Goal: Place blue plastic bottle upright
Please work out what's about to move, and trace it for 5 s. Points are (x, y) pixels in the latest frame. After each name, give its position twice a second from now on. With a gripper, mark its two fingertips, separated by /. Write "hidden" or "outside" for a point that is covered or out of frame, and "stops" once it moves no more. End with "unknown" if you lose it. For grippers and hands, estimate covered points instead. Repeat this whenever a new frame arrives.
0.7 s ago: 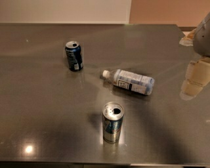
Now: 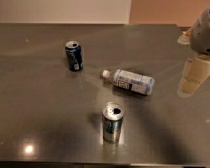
clear plastic bottle with blue and white label: (131, 82) (131, 82) (131, 82) (131, 82) (131, 82) (131, 82) (131, 82) (131, 82) (131, 77) (130, 69) (126, 61)
robot gripper: (183, 95)/(179, 41) (165, 86)/(167, 42) (147, 77)/(154, 43) (132, 79)/(141, 46) (122, 85)/(131, 53) (117, 90)/(126, 59) (118, 89)/(124, 66) (120, 85)/(123, 71) (120, 80)/(124, 66) (119, 73)/(123, 58) (117, 66)/(118, 51)

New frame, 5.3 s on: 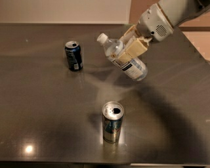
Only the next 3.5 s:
clear plastic bottle with blue and white label: (123, 58) (126, 55) (130, 55) (133, 58) (136, 61) (138, 63) (139, 63) (144, 64)
robot gripper: (116, 62)/(116, 47) (121, 60)/(122, 44) (127, 59)/(129, 44) (131, 62)/(133, 47) (136, 65)/(137, 51) (137, 67)/(139, 52) (139, 67)/(140, 53) (142, 73)/(141, 49)

